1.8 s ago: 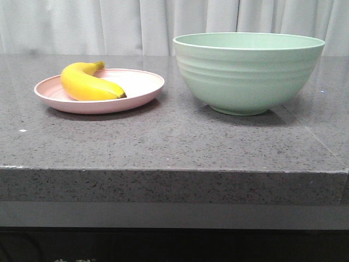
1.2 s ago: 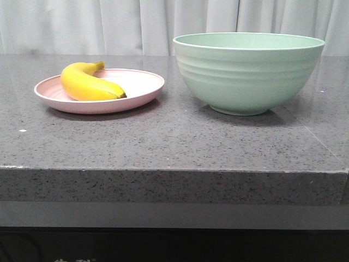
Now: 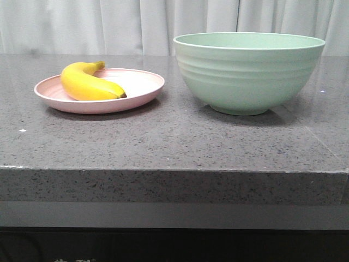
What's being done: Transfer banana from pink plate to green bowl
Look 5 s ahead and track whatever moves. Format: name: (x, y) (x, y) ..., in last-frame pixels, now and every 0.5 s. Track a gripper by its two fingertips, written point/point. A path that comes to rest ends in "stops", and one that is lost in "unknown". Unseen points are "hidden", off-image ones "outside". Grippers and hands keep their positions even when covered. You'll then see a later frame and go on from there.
yellow banana: (89, 83) (89, 83) (89, 83) (89, 83) (89, 83) (89, 83) (94, 81) (101, 65) (84, 29) (68, 5) (133, 12)
pink plate: (99, 91) (99, 91) (99, 91) (99, 91) (99, 91) (99, 91) (102, 91) (107, 93) stops
left gripper: outside outside outside outside outside (59, 91)/(112, 81) (66, 97)/(111, 90) (72, 77)/(105, 80) (69, 49)/(104, 56) outside outside

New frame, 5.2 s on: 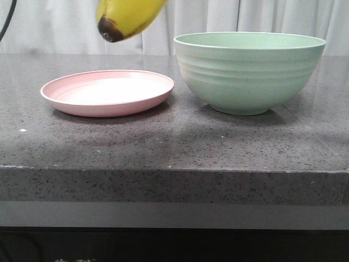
yellow banana: (134, 11) (135, 10) (135, 10) (149, 19) (167, 26) (206, 23) (245, 21) (263, 43) (266, 42) stops

